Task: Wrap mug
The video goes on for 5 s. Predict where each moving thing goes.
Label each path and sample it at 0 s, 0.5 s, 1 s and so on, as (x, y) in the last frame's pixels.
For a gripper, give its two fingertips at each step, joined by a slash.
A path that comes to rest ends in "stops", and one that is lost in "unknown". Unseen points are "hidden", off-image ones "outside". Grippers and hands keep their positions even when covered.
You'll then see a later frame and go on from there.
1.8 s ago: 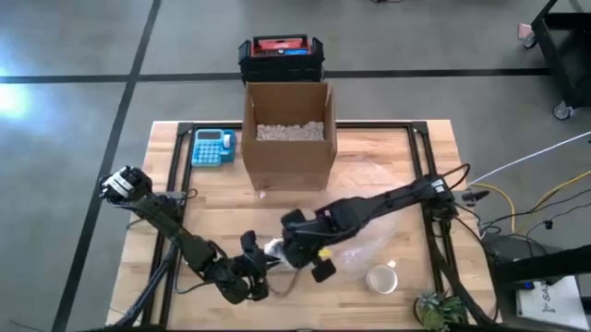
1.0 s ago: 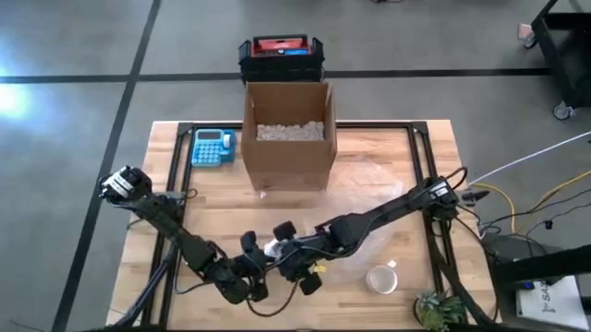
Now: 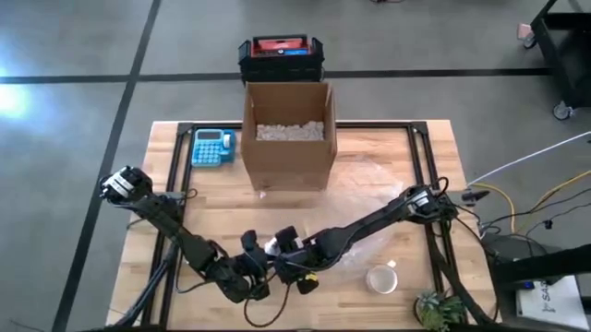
bubble-wrapped mug: (284, 255) (282, 251) (280, 201) (281, 141) (289, 102) (280, 131) (280, 138) (281, 145) (282, 148) stops
cardboard box: (289, 136) (289, 136) (289, 136) (289, 136) (289, 139) (286, 151) stops
right gripper: (272, 255)/(278, 267) (275, 253)/(281, 265) (284, 207)/(287, 219) (292, 148)/(293, 161) (292, 105)/(293, 116) (280, 127)/(283, 139) (284, 122)/(287, 136) (288, 117)/(291, 134) (308, 136)/(311, 154) (327, 210)/(334, 226) (318, 253)/(322, 263)

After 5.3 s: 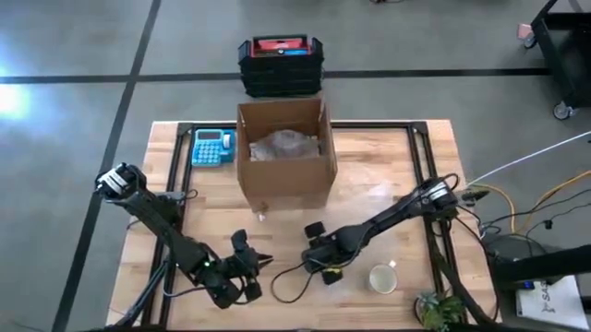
right gripper: (306, 257)/(308, 263) (306, 258)/(308, 263) (306, 259)/(308, 264) (300, 260)/(303, 266) (284, 264)/(288, 272) (292, 259)/(296, 268) (294, 257)/(297, 267) (294, 256)/(297, 265) (299, 257)/(303, 267) (291, 263)/(295, 271) (286, 264)/(290, 272)

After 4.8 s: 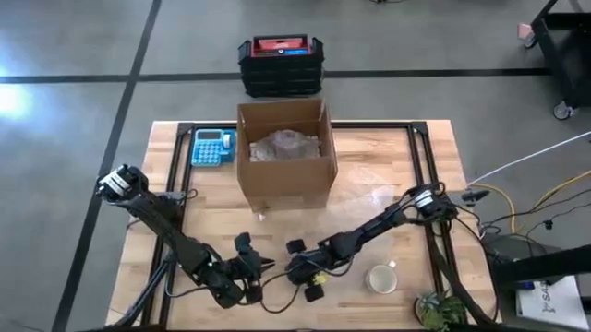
bubble wrap sheet: (340, 233) (340, 233) (333, 234) (325, 235) (316, 242) (307, 248) (298, 251) (289, 254) stops
left gripper: (275, 260)/(275, 264) (275, 260)/(275, 264) (276, 260)/(276, 264) (276, 261)/(276, 265) (276, 263)/(275, 268) (278, 262)/(277, 267) (260, 259)/(260, 264) (236, 255)/(239, 260) (246, 259)/(249, 266) (244, 256)/(248, 261) (243, 252)/(246, 256)
right gripper: (286, 267)/(290, 274) (286, 261)/(290, 269) (284, 262)/(287, 269) (281, 265)/(284, 270) (276, 265)/(278, 269) (299, 251)/(303, 258) (327, 236)/(329, 246) (353, 222)/(355, 234) (353, 221)/(356, 231) (348, 220)/(350, 228) (343, 218)/(345, 224)

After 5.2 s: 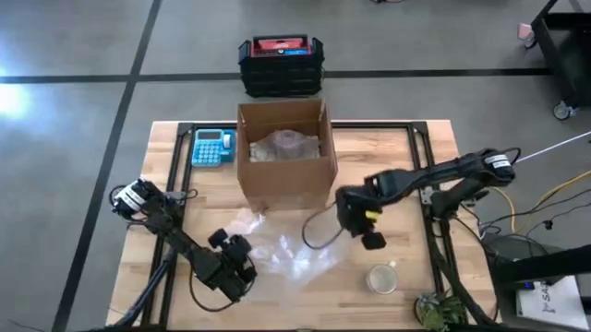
bubble wrap sheet: (286, 249) (284, 247) (284, 246) (284, 248) (285, 251) (286, 255) (286, 255) (282, 254) (269, 252) stops
right gripper: (341, 218)/(343, 222) (336, 201)/(338, 205) (338, 193)/(339, 198) (342, 199)/(344, 207) (345, 225)/(349, 239) (335, 260)/(341, 280) (320, 270)/(323, 283) (307, 261)/(309, 267) (285, 249)/(286, 253) (273, 246)/(275, 249) (291, 251)/(294, 256)

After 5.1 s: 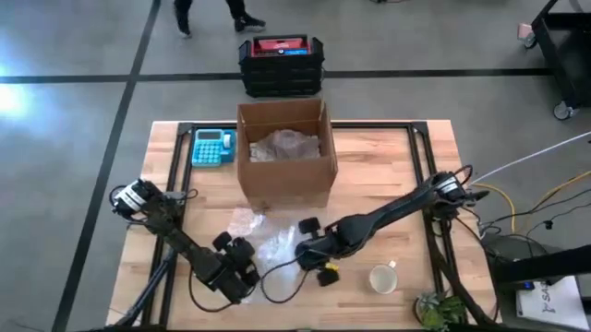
bubble wrap sheet: (267, 254) (273, 255) (280, 256) (284, 256) (278, 257) (277, 257) (276, 257) (274, 257) (270, 256) (266, 255) (261, 254)
left gripper: (246, 253)/(248, 256) (246, 253)/(249, 257) (246, 253)/(249, 257) (250, 254)/(252, 258) (260, 254)/(261, 258) (246, 248)/(249, 251) stops
right gripper: (296, 253)/(299, 258) (300, 245)/(304, 255) (303, 238)/(308, 252) (306, 237)/(312, 254) (310, 260)/(315, 272) (316, 254)/(321, 266) (323, 262)/(326, 270) (309, 265)/(312, 270) (306, 260)/(309, 266) (307, 255)/(310, 261) (307, 250)/(310, 255)

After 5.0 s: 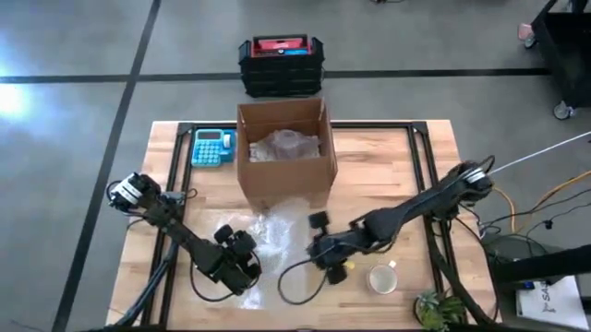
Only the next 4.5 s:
bubble wrap sheet: (261, 254) (272, 257) stops
white mug: (382, 279) (382, 279) (382, 279) (382, 279) (371, 276) (313, 262) (282, 249) (275, 245) stops
left gripper: (247, 248)/(249, 252) (247, 248)/(249, 252) (247, 248)/(249, 252) (247, 248)/(250, 252) (249, 249)/(251, 252) (254, 251)/(256, 255) (254, 257)/(257, 262) (252, 261)/(255, 265) (250, 260)/(253, 265) (243, 265)/(246, 269)
right gripper: (307, 250)/(310, 255) (318, 247)/(323, 261) (329, 244)/(335, 261) (367, 262)/(373, 275) (359, 266)/(364, 273) (312, 254)/(315, 261) (282, 241)/(285, 248) (276, 234)/(280, 245) (278, 231)/(284, 246) (335, 252)/(341, 267)

